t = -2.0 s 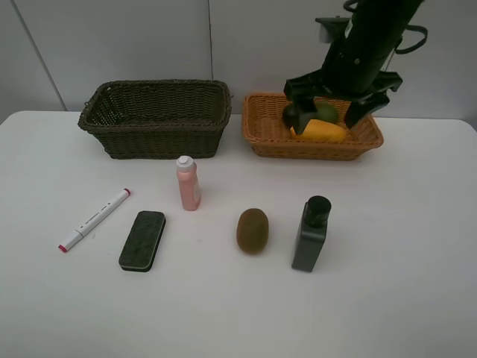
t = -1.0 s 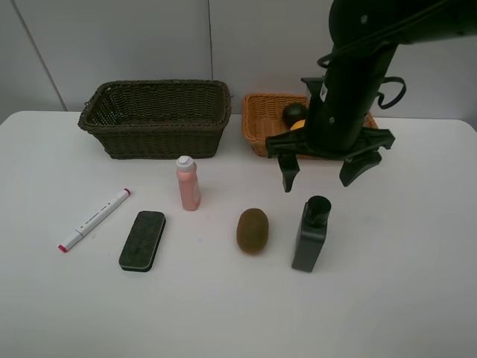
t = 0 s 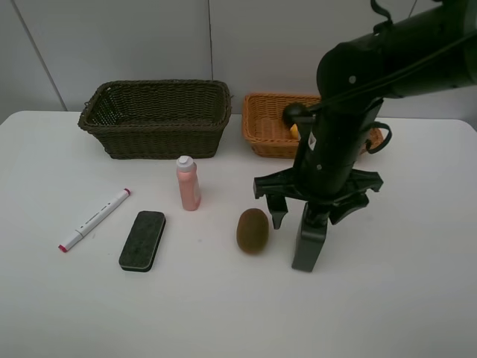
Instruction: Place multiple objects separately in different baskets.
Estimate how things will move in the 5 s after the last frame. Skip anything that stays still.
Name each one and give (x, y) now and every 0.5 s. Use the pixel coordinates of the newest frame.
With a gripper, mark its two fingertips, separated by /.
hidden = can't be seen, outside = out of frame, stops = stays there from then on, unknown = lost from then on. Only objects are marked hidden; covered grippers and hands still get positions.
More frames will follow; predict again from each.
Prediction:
dark bottle with black cap: (311, 234) (309, 234) (308, 234) (307, 234) (308, 234) (308, 234) (310, 231) (306, 201) (276, 150) (239, 96) (202, 76)
right gripper: (277, 229)/(333, 224) (283, 232)/(328, 227) (289, 235)/(324, 231) (292, 236)/(322, 233) (292, 236)/(322, 233) (292, 236)/(322, 233) (294, 232)/(325, 229) (289, 202)/(321, 197) (260, 153)/(289, 149) (226, 101)/(250, 98) (192, 83)/(213, 80)

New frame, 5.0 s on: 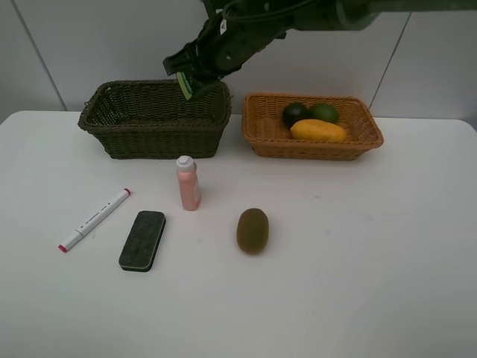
dark bottle with black cap: (200, 75) (193, 92) (196, 93) (198, 93) (200, 110) (201, 114) stops
right gripper: (190, 81)/(210, 78) (183, 99)/(201, 96) (186, 100)/(203, 97) (188, 100)/(206, 97) (184, 100)/(215, 94) (185, 103)/(219, 92) (187, 92)/(224, 80) (199, 84)/(242, 75) (210, 93)/(260, 82) (209, 105)/(266, 93) (216, 139)/(272, 127)

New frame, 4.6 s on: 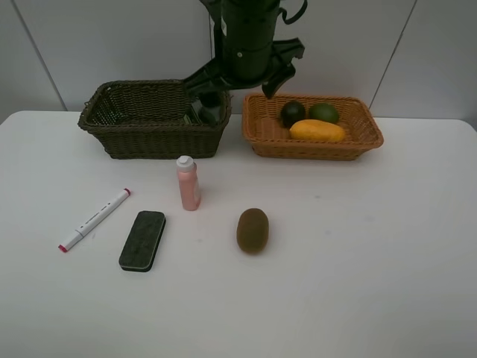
brown kiwi: (253, 230) (253, 230) (253, 230) (253, 230) (253, 230) (253, 231) (256, 232) (256, 232) (257, 233) (257, 225) (263, 191)
right gripper: (212, 112)/(269, 98) (217, 149)/(273, 139) (222, 186)/(278, 179) (227, 223)/(282, 218) (229, 234)/(281, 232) (230, 234)/(279, 233) (238, 233)/(272, 230) (238, 233)/(272, 230) (239, 234)/(274, 231) (239, 226)/(275, 223) (244, 190)/(281, 186)

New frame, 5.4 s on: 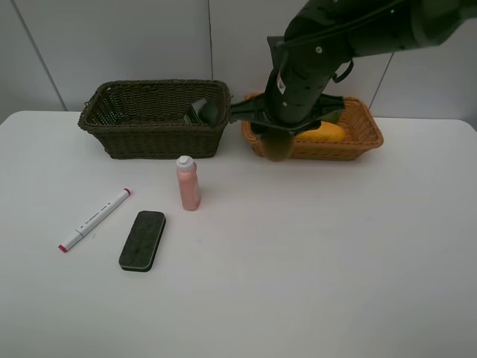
brown kiwi: (277, 141) (280, 131) (283, 121) (286, 112) (266, 125) stops
right gripper: (259, 139)/(295, 136) (264, 128)/(297, 126) (269, 117)/(298, 117) (275, 106)/(300, 108) (270, 106)/(313, 109) (277, 97)/(328, 99) (286, 79)/(340, 68) (327, 101)/(360, 98) (396, 195)/(440, 156) outside outside

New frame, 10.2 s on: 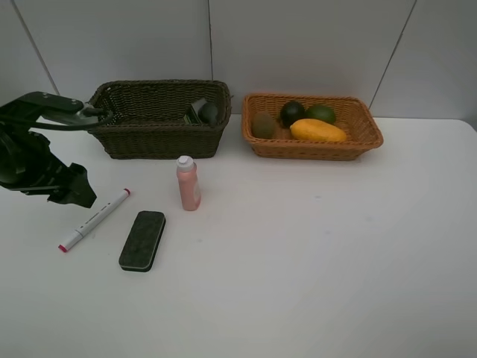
white marker with red ends: (95, 220) (95, 220) (95, 220) (95, 220) (95, 220) (94, 219) (94, 218) (91, 210) (86, 173) (91, 103) (104, 39)
left gripper: (92, 204)/(69, 201) (120, 209)/(99, 202) (119, 223)/(99, 214) (116, 226)/(96, 216) (116, 228)/(97, 218) (113, 226)/(97, 218) (106, 220)/(96, 215) (103, 211)/(94, 206) (98, 175)/(88, 170) (102, 107)/(92, 102) (113, 46)/(100, 43)

